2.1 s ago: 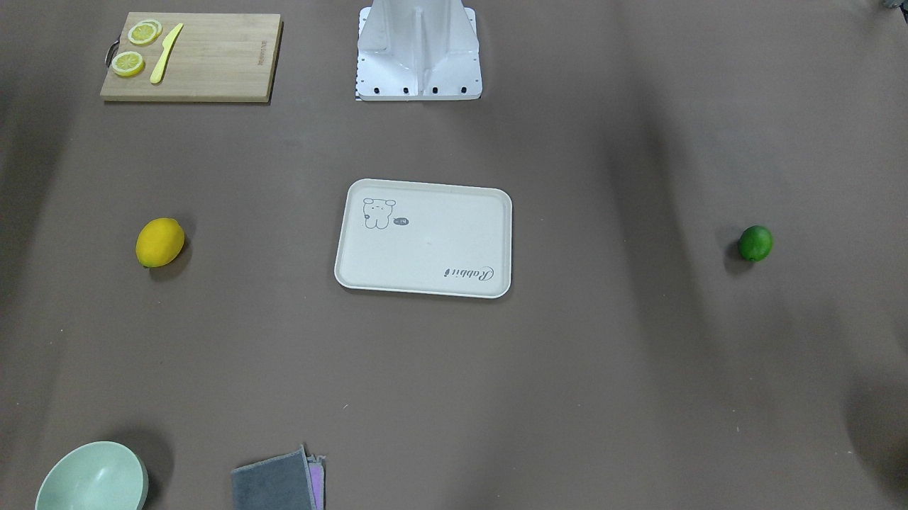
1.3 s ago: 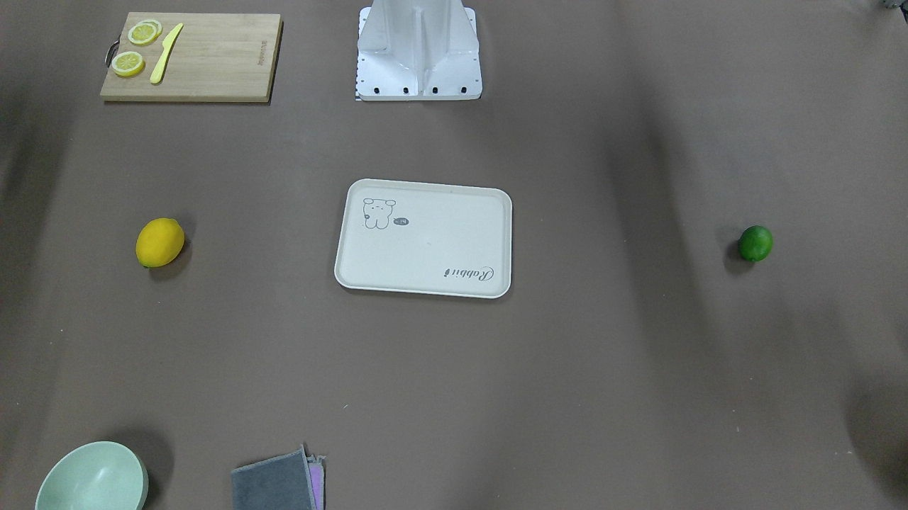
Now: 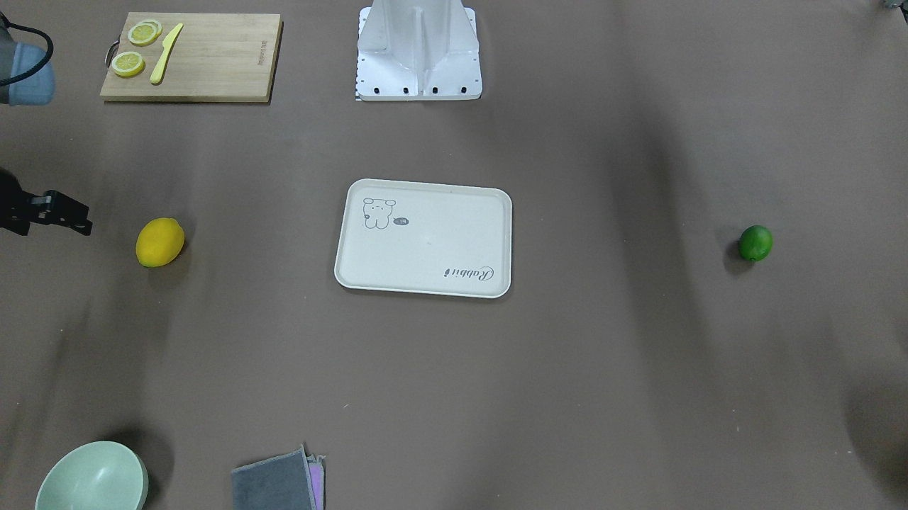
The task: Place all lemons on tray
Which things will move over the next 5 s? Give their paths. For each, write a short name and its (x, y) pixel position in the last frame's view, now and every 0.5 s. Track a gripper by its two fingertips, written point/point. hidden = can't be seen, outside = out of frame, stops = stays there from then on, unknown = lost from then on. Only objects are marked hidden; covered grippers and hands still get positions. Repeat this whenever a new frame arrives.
yellow lemon: (160, 242) (160, 242) (160, 242) (160, 242) (160, 242) (160, 244) (166, 245) (239, 232) (305, 225) (347, 237) (371, 246)
green lime: (755, 244) (755, 244) (755, 244) (755, 244) (755, 244) (755, 244) (754, 245) (749, 242) (742, 241) (729, 249) (692, 249)
robot's left gripper: outside outside/(858, 238) (833, 248)/(782, 243) (803, 255)/(755, 247) (795, 263)/(748, 253) (782, 262)/(737, 252) (778, 256)/(735, 245) (767, 251)/(727, 241) (744, 242)/(722, 235) (743, 241)/(721, 235) (704, 261)/(679, 259)
robot's right gripper: (88, 229)/(30, 230) (141, 225)/(85, 225) (161, 228)/(107, 230) (175, 235)/(123, 236) (186, 239)/(135, 241) (191, 238)/(145, 239) (186, 240)/(148, 242) (243, 224)/(205, 234) (332, 208)/(299, 228) (377, 218)/(348, 241) (386, 223)/(348, 254)

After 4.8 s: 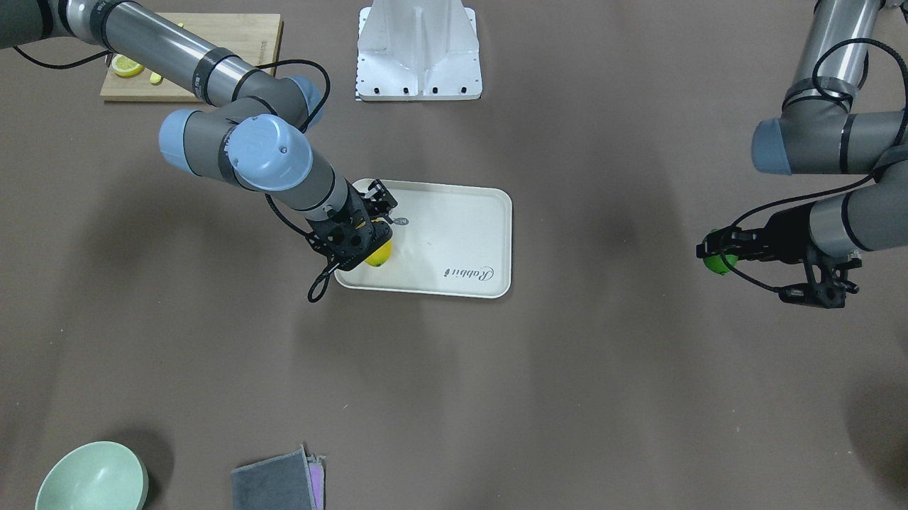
yellow lemon: (375, 245) (363, 247) (353, 250) (352, 253) stops
green lime: (721, 254) (639, 242) (563, 231) (526, 231) (490, 231) (462, 236) (451, 241) stops
robot's left gripper: (721, 256)/(697, 252) (647, 252)/(621, 252) (565, 235)/(539, 236) (516, 253)/(491, 252) (479, 235)/(454, 231) (480, 236)/(454, 231) (498, 243)/(455, 234) (551, 258)/(507, 239) (655, 263)/(608, 233) (829, 218)/(769, 192) outside
robot's right gripper: (386, 222)/(355, 247) (369, 234)/(325, 267) (290, 248)/(243, 276) (221, 207)/(174, 235) (112, 195)/(60, 223) (18, 209)/outside outside outside outside outside outside

